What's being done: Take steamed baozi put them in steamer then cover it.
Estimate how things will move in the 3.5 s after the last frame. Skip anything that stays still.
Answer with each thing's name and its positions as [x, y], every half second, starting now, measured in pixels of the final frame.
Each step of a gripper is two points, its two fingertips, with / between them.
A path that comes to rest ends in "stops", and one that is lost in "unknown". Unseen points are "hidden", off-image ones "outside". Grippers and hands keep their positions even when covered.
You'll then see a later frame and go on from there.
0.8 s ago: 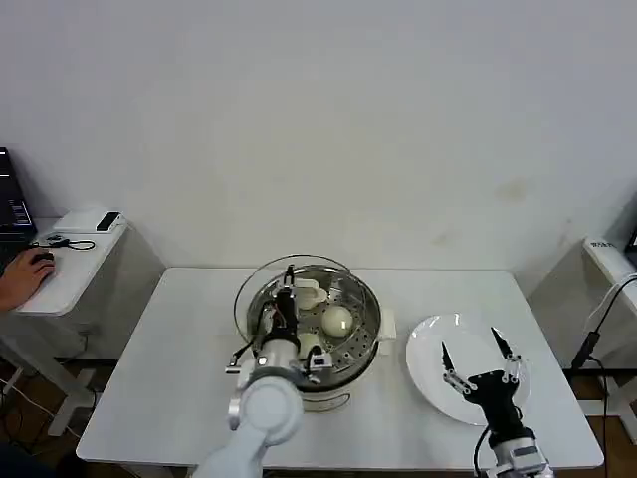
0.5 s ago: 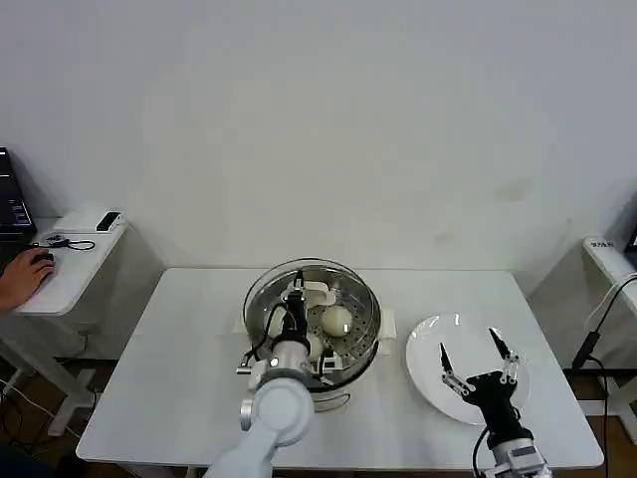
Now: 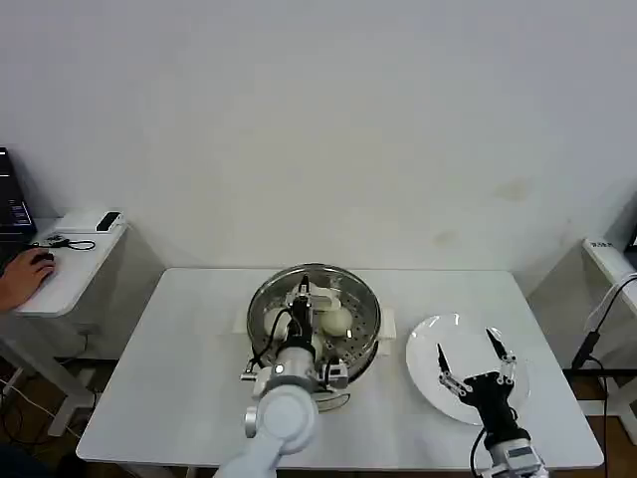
robot's left gripper: [312, 282]/[312, 282] [315, 286]/[315, 287] [313, 275]/[315, 301] [307, 282]/[310, 308] [267, 289]/[280, 315] [177, 304]/[218, 316] [117, 338]/[164, 334] [134, 362]/[176, 357]
robot's right gripper: [442, 339]/[484, 328] [439, 340]/[480, 328] [437, 341]/[478, 329] [433, 343]/[473, 330] [434, 344]/[474, 332] [435, 350]/[476, 338] [440, 350]/[481, 337] [438, 358]/[477, 346]

